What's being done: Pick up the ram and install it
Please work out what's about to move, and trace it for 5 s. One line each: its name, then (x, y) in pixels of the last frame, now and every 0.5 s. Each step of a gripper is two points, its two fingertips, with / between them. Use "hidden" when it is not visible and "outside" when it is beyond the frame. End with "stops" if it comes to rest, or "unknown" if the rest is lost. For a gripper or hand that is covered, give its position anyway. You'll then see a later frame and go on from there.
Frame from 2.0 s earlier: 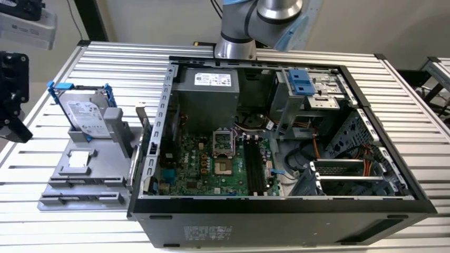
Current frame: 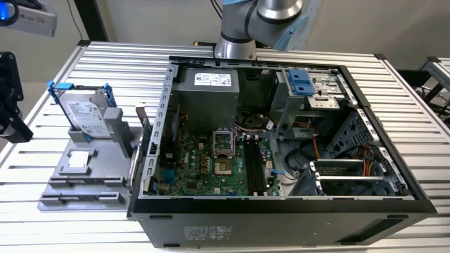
gripper: (24, 138)/(24, 138) (25, 137)/(25, 137) (29, 134)/(29, 134) (29, 133)/(29, 133) (26, 133)/(26, 133) (27, 135)/(27, 135) (29, 136)/(29, 136) (31, 136)/(31, 136) (30, 136)/(30, 136) (30, 136)/(30, 136) (38, 107)/(9, 157)

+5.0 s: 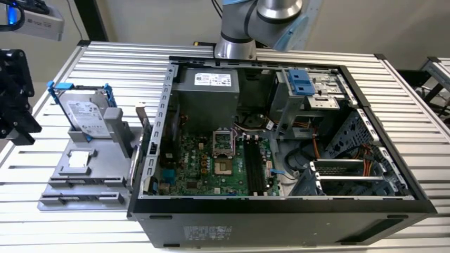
gripper: (38, 107)/(9, 157) (38, 107)/(9, 157) (40, 108)/(11, 158) (43, 108)/(14, 158) (46, 108)/(19, 157) (50, 112)/(23, 160) (53, 116)/(27, 163) (56, 119)/(31, 167) (58, 122)/(35, 169) (60, 124)/(37, 171) (62, 127)/(40, 174)

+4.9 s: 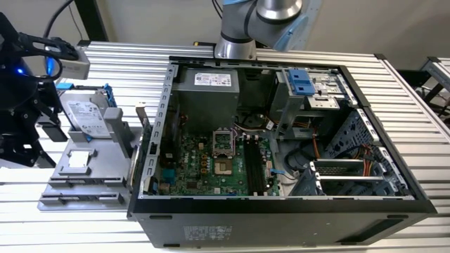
gripper: (62, 127)/(40, 173) (64, 130)/(43, 176) (67, 132)/(45, 178) (67, 133)/(46, 179) (68, 135)/(47, 180) (70, 137)/(50, 183) (72, 140)/(52, 185) (73, 143)/(53, 188) (74, 147)/(55, 192) (75, 151)/(56, 196) (75, 155)/(57, 201)

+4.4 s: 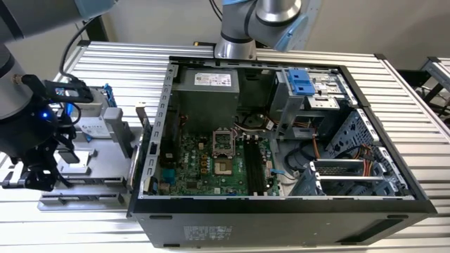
gripper: (74, 150)/(56, 195) (75, 154)/(57, 200) (76, 158)/(58, 204) (77, 161)/(60, 206) (79, 163)/(61, 208) (80, 166)/(64, 210) (81, 168)/(65, 212) (83, 169)/(66, 214) (84, 171)/(67, 215) stops

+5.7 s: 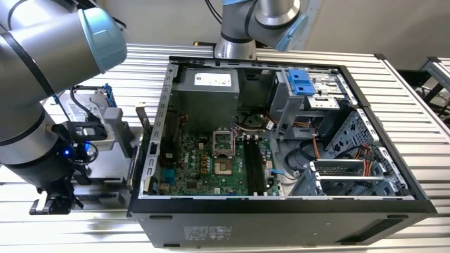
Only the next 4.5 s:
gripper: (87, 173)/(71, 216) (87, 173)/(71, 216) (87, 173)/(72, 216) (87, 172)/(72, 215) (87, 172)/(72, 215) (87, 172)/(72, 215) (83, 195)/(83, 195) stops

